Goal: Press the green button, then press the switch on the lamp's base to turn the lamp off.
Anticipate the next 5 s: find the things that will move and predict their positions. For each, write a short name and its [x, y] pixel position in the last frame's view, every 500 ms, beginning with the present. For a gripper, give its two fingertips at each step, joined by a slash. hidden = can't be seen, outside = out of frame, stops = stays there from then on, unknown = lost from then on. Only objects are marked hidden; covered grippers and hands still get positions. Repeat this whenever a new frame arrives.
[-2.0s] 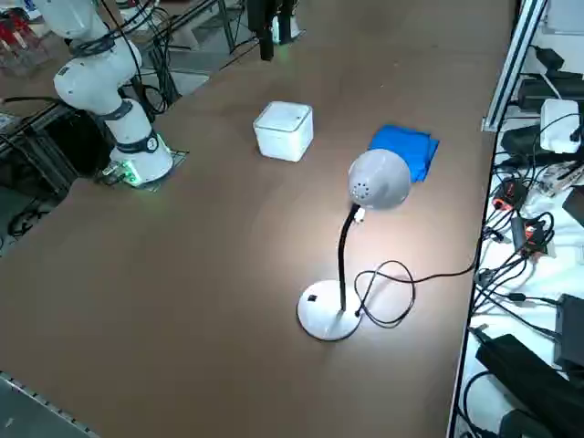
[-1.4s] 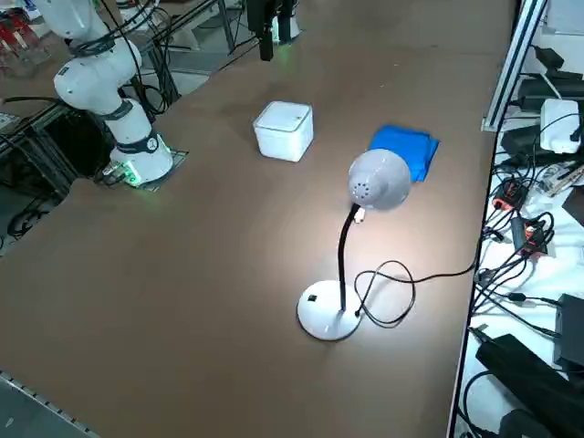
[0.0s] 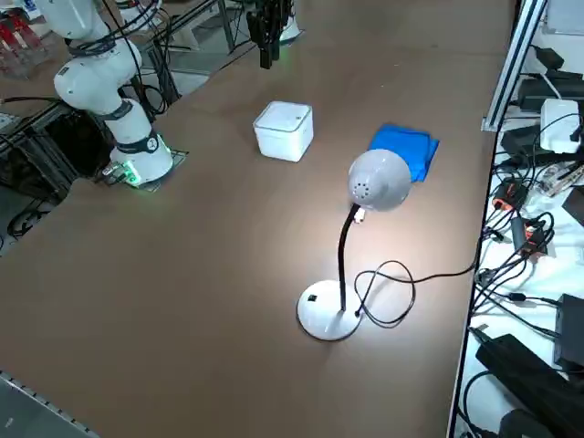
gripper: [267, 67]/[274, 61] [271, 67]/[271, 67] [305, 111]/[305, 111] [343, 168]/[343, 168] [368, 184]/[368, 184] [367, 195]/[367, 195] [366, 198]/[367, 197] [369, 199]/[369, 199] [369, 200]/[369, 199] [368, 198]/[368, 198] [366, 195]/[366, 195]

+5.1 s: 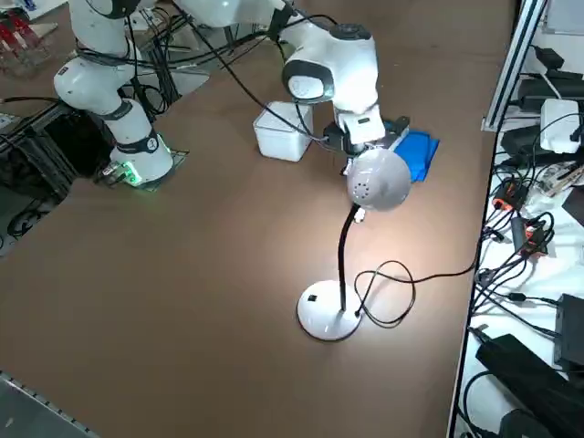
gripper: [365, 193]/[365, 193] [358, 168]/[358, 168] [322, 138]/[322, 138] [286, 164]/[287, 163] [251, 211]/[251, 210] [249, 246]/[249, 246] [269, 271]/[269, 270] [290, 283]/[291, 282] [305, 284]/[306, 284] [306, 291]/[306, 290] [307, 291]/[308, 291]

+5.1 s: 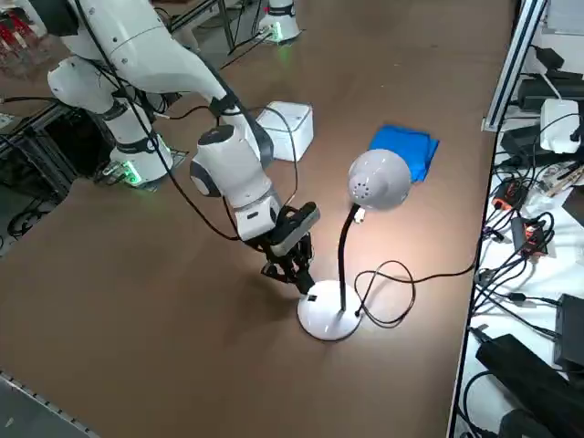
gripper: [308, 291]/[309, 290] [309, 292]/[310, 291] [312, 293]/[312, 292] [314, 292]/[314, 292] [314, 294]/[315, 293] [314, 294]/[314, 294] [316, 293]/[316, 293] [317, 272]/[318, 272] [265, 222]/[266, 221] [239, 167]/[248, 157] [248, 88]/[268, 66]

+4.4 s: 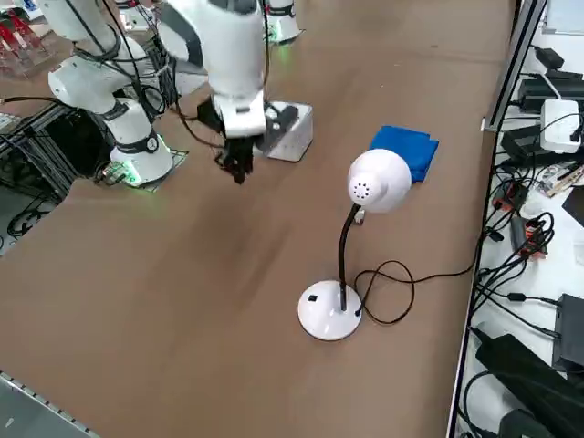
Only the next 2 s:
gripper: [242, 181]/[247, 175] [242, 111]/[261, 90] [275, 52]/[289, 30] [281, 53]/[297, 32] [283, 50]/[298, 31]

